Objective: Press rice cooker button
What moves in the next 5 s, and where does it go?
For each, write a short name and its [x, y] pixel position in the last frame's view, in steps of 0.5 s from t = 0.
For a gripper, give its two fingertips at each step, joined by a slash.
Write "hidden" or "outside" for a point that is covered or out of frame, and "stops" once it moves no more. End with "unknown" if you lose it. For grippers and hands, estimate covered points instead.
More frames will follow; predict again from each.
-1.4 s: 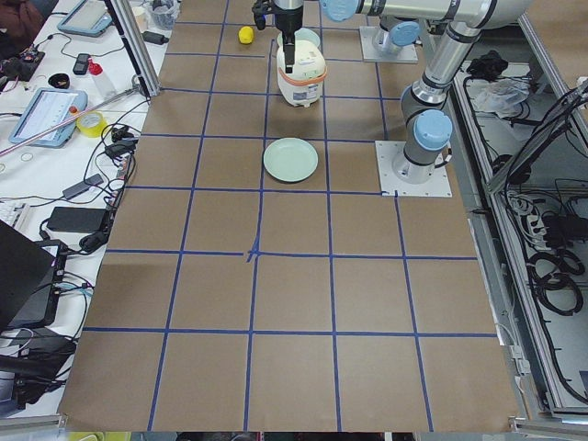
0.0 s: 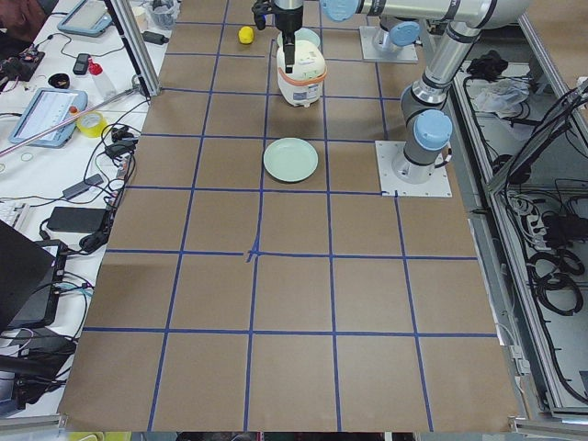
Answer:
right gripper: outside outside outside outside outside [291, 8]/[291, 6] [292, 23]/[292, 21] [292, 31]/[292, 29] [292, 37]/[292, 35] [292, 43]/[292, 41] [293, 47]/[293, 46]

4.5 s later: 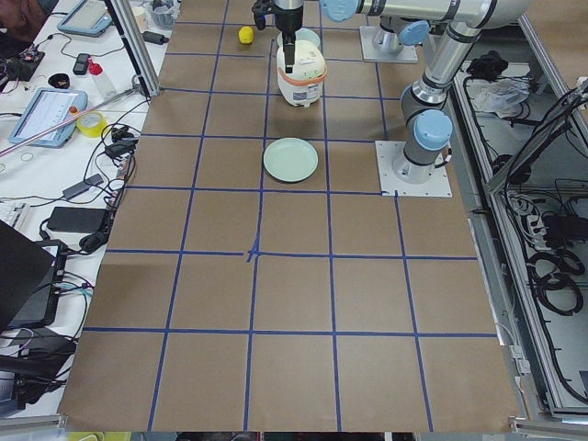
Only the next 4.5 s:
white rice cooker lid: [301, 58] [301, 58] [301, 58] [302, 57] [305, 54] [309, 49] [313, 45] stops
right gripper: [292, 43]/[292, 41] [293, 47]/[293, 46] [293, 51]/[293, 49] [293, 49]/[293, 47] [292, 42]/[292, 40] [292, 30]/[292, 29] [291, 19]/[291, 17] outside outside outside

